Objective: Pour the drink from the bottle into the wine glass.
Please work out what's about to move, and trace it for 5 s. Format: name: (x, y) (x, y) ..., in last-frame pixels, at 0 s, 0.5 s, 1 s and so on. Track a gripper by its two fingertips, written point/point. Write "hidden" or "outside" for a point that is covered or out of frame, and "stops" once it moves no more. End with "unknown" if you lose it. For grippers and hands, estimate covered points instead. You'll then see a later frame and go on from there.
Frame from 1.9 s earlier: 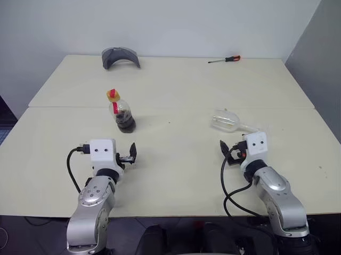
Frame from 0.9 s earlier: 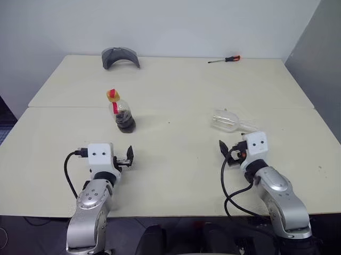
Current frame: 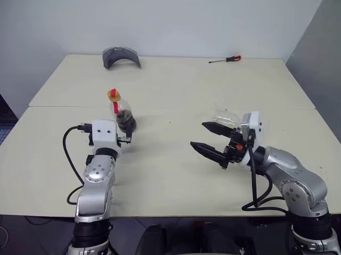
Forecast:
plastic bottle with dark drink: (122, 114) (122, 114) (122, 112) (123, 111) (124, 111) (123, 111) (140, 112) (157, 112) (167, 120) stops
yellow bottle cap with red tape: (113, 95) (113, 95) (113, 93) (115, 91) (117, 91) (115, 91) (135, 92) (154, 89) (165, 97) stops
left gripper: (97, 125)/(129, 125) (100, 117)/(132, 117) (104, 110)/(134, 110) (108, 106)/(137, 105) (111, 102)/(132, 100) (112, 102)/(129, 101) (133, 103)/(150, 104) (155, 104)/(168, 111) (170, 110)/(180, 119) (173, 111)/(182, 120) (174, 109)/(183, 118)
right gripper: (190, 142)/(202, 123) (190, 138)/(203, 121) (191, 135)/(204, 118) (190, 134)/(204, 117) (190, 133)/(204, 117) (190, 133)/(205, 116) (184, 120)/(199, 102) (161, 102)/(178, 86) (153, 97)/(170, 81) (154, 100)/(171, 84) (157, 98)/(166, 88)

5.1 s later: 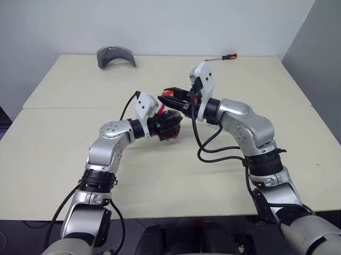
plastic bottle with dark drink: (169, 119) (174, 129) (176, 132) (163, 125) (165, 123) (166, 122) (167, 122) (168, 124) (171, 133) (174, 143) (171, 139)
yellow bottle cap with red tape: (167, 96) (173, 104) (174, 105) (159, 101) (162, 98) (164, 97) (165, 96) (166, 98) (167, 107) (169, 115) (166, 112)
left gripper: (174, 109)/(183, 117) (183, 118)/(189, 129) (188, 120)/(193, 132) (169, 114)/(177, 123) (171, 111)/(179, 121) (172, 111)/(180, 121) (173, 110)/(181, 120) (175, 112)/(183, 122) (180, 122)/(188, 133) (185, 131)/(192, 143) (180, 126)/(188, 137)
right gripper: (157, 97)/(164, 89) (163, 109)/(165, 98) (159, 124)/(154, 102) (168, 103)/(178, 82) (154, 99)/(167, 79) (150, 97)/(162, 81) (154, 96)/(159, 88) (154, 100)/(159, 91) (157, 111)/(157, 100) (159, 123)/(156, 109) (163, 122)/(168, 101)

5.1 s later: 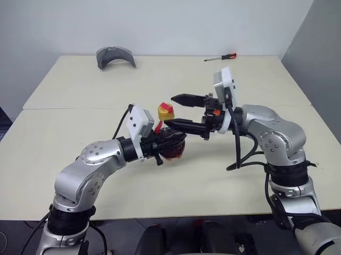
plastic bottle with dark drink: (170, 137) (169, 121) (169, 122) (171, 123) (171, 123) (170, 121) (170, 121) (170, 122) stops
yellow bottle cap with red tape: (166, 110) (166, 95) (166, 97) (168, 97) (168, 97) (168, 94) (168, 94) (168, 96) stops
left gripper: (178, 124)/(186, 135) (172, 110)/(183, 119) (172, 111)/(183, 120) (174, 112)/(185, 121) (175, 112)/(185, 121) (175, 110)/(185, 118) (175, 110)/(185, 119) (175, 111)/(185, 120) stops
right gripper: (164, 122)/(170, 98) (156, 102)/(172, 81) (144, 96)/(160, 74) (155, 97)/(171, 75) (167, 99)/(182, 77) (186, 101)/(199, 82) (178, 109)/(190, 88) (170, 104)/(182, 84) (164, 100)/(177, 81) (174, 103)/(186, 84) (180, 105)/(192, 87)

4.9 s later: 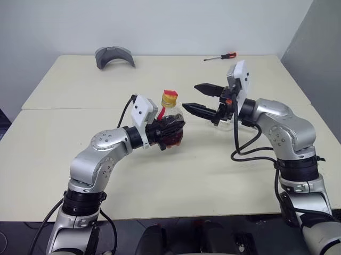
plastic bottle with dark drink: (171, 124) (171, 124) (171, 124) (171, 125) (170, 125) (168, 130) (168, 135) (172, 137) (172, 137) (163, 127) (150, 113)
yellow bottle cap with red tape: (170, 97) (170, 97) (170, 97) (172, 94) (173, 91) (194, 102) (230, 129) (240, 150) (246, 151) hidden (244, 151)
left gripper: (176, 113)/(185, 122) (176, 113)/(186, 123) (176, 113)/(186, 122) (176, 114)/(186, 123) (175, 114)/(185, 124) (174, 120)/(183, 130) (176, 125)/(184, 135) (180, 127)/(187, 138) (180, 127)/(187, 138) (167, 118)/(178, 126) (148, 104)/(163, 109)
right gripper: (182, 105)/(194, 87) (174, 108)/(183, 90) (159, 98)/(170, 80) (160, 94)/(169, 80) (164, 92)/(169, 83) (185, 102)/(190, 95) (221, 126)/(228, 122) (233, 147)/(242, 145) (237, 147)/(249, 145) (212, 135)/(225, 123) (184, 124)/(198, 104)

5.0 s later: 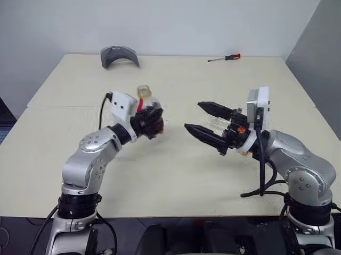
plastic bottle with dark drink: (150, 113) (128, 112) (107, 112) (98, 112) stops
clear wine glass: (235, 123) (235, 123) (235, 123) (235, 123) (235, 123) (235, 123) (235, 123) (235, 123) (235, 123) (235, 123) (220, 114)
left gripper: (148, 104)/(163, 109) (123, 105)/(139, 107) (99, 105)/(115, 105) (89, 105)/(106, 104) (85, 105)/(112, 106) (80, 115)/(112, 117) (80, 129)/(106, 127) (153, 134)/(172, 147) (167, 127)/(182, 143) (170, 128)/(186, 143) (165, 132)/(182, 147)
right gripper: (184, 124)/(198, 104) (174, 122)/(188, 103) (163, 120)/(179, 102) (162, 127)/(176, 109) (163, 128)/(176, 111) (162, 128)/(176, 110) (164, 130)/(178, 113) (210, 135)/(226, 119) (240, 133)/(254, 114) (238, 132)/(249, 111) (223, 121)/(229, 110)

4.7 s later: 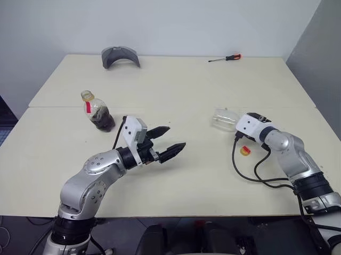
clear wine glass: (235, 123) (209, 108) (183, 93) (166, 99) (168, 109) (178, 113) (186, 114) (174, 103) (166, 98) (168, 103) (170, 109)
left gripper: (170, 127)/(186, 143) (162, 135)/(179, 149) (154, 142)/(171, 155) (137, 152)/(158, 161) (126, 154)/(148, 160) (123, 158)/(144, 165) (123, 155)/(146, 163) (127, 141)/(150, 148) (125, 135)/(149, 141) (119, 137)/(144, 142) (113, 139)/(139, 143)
right gripper: (240, 129)/(247, 114) (211, 116)/(218, 107) (182, 104)/(189, 101) (164, 110)/(172, 108) (168, 119)/(174, 117) (177, 122)/(183, 120) (184, 124)/(190, 121) (170, 113)/(177, 110) (162, 108)/(169, 106) (164, 113)/(171, 111) (166, 117)/(173, 116)

